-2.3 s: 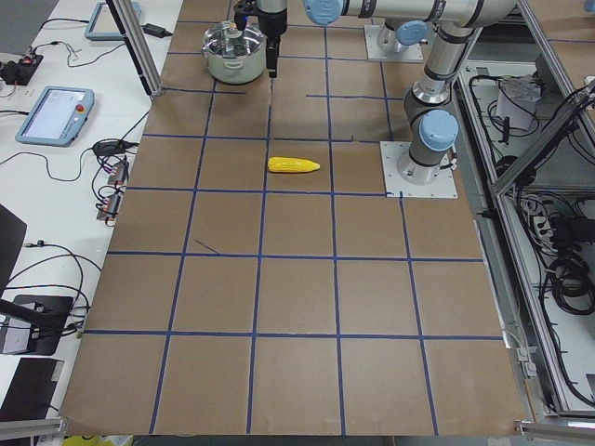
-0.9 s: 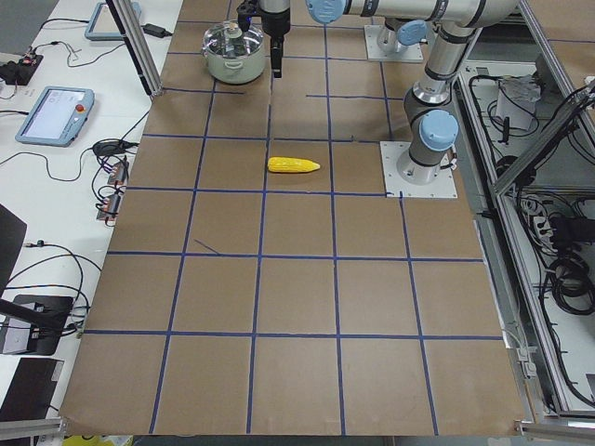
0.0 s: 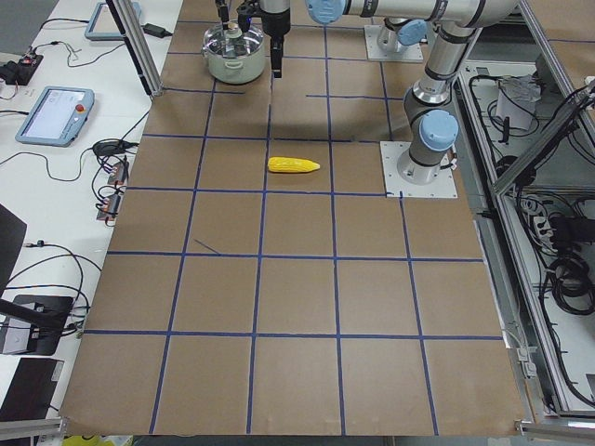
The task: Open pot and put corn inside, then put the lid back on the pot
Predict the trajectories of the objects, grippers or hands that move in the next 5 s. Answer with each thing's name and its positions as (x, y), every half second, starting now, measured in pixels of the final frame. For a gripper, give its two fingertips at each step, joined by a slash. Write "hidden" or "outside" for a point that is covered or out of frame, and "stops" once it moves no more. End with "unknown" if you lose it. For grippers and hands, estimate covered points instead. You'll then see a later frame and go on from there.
glass pot lid: (233, 39) (233, 39) (233, 39) (233, 39) (233, 37) (239, 19) (253, 13) (269, 8) (282, 4) stops
robot's left gripper: (278, 79)/(280, 59) (278, 78)/(280, 59) (278, 78)/(280, 59) (278, 78)/(280, 60) (278, 78)/(280, 60) (278, 78)/(280, 59) (279, 91)/(281, 72) (280, 140)/(285, 120) (282, 168)/(290, 149) (281, 177)/(288, 161) (280, 167)/(283, 159)
robot's right gripper: (228, 32)/(224, 20) (232, 37)/(228, 26) (234, 38)/(231, 27) (239, 37)/(237, 29) (241, 34)/(239, 27) (247, 17)/(245, 11) outside outside stops

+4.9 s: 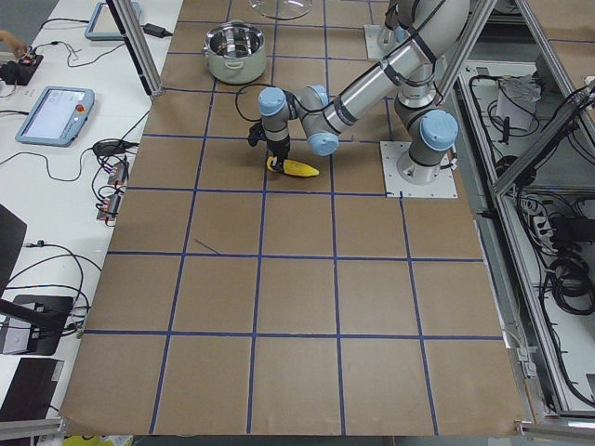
glass pot lid: (282, 4) (282, 4) (282, 4) (282, 4) (282, 4) (282, 4) (282, 4) hidden hidden (236, 33) (234, 34)
yellow corn cob: (292, 167) (270, 127) (249, 87) (237, 63) (231, 51) (227, 42) (233, 49) (237, 52) stops
robot's left gripper: (282, 172)/(285, 164) (267, 141)/(269, 133) (241, 95)/(243, 89) (221, 55)/(221, 50) (216, 41)/(217, 36) (217, 48)/(219, 39) (215, 51)/(220, 34) (215, 66)/(221, 49) (236, 81)/(240, 64) (264, 81)/(266, 63) (271, 78)/(273, 60)
robot's right gripper: outside outside outside outside outside outside outside (272, 2)/outside (254, 15)/(252, 9) (248, 25)/(246, 19) (244, 28)/(242, 22)

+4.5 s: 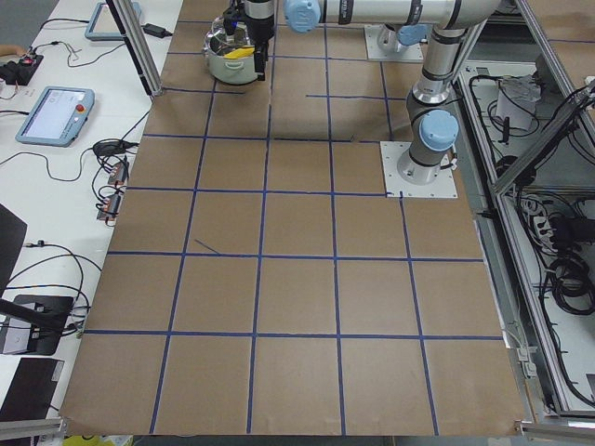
robot's left gripper: (262, 81)/(264, 63) (271, 78)/(273, 60) (271, 75)/(273, 57) (273, 74)/(275, 56) stops
robot's right gripper: (249, 25)/(247, 19) (244, 27)/(242, 21) (240, 30)/(238, 24) stops

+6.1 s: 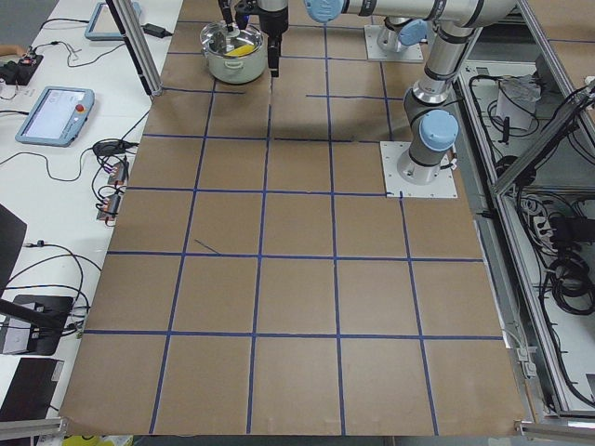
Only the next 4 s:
robot's right gripper: (232, 33)/(229, 22) (227, 33)/(222, 23) (228, 41)/(223, 30) (229, 41)/(224, 31) (233, 43)/(229, 33) (232, 41)/(228, 31) (229, 25)/(225, 14) (247, 2)/outside outside

